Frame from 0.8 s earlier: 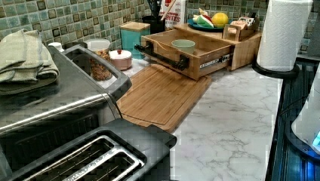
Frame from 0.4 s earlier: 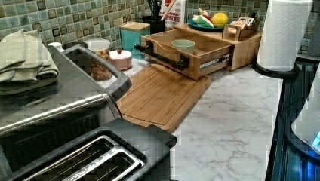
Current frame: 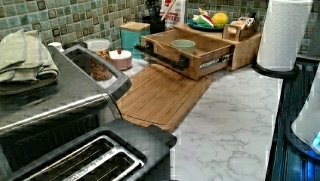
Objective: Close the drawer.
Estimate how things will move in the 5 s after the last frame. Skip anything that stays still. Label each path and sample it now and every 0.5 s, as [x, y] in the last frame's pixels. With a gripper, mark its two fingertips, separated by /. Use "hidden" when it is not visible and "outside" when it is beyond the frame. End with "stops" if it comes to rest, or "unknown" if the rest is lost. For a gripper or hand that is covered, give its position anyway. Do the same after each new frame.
wooden drawer with black handle: [187, 53] [187, 53] [187, 53] [187, 53] [187, 53] [187, 53] [187, 53] [189, 52] [193, 51] [201, 48] [210, 46]
small green bowl: [183, 46] [183, 46] [183, 46] [183, 46] [183, 46] [183, 46] [183, 46] [185, 46] [188, 45] [195, 44] [199, 42]
black robot gripper: [154, 17]/[157, 18] [148, 31]/[151, 32] [145, 43]/[148, 44] [145, 51]/[148, 52] [146, 59]/[149, 60] [146, 63]/[149, 64] [146, 63]/[149, 64] [152, 60]/[155, 62] [161, 55]/[164, 56] [172, 47]/[175, 48] [187, 41]/[190, 42]

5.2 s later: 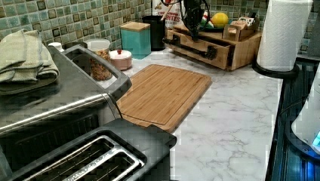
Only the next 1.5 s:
black robot gripper: [194, 40]/[197, 41] [196, 39]/[199, 40] [199, 38]/[202, 39] [202, 37]/[205, 38]

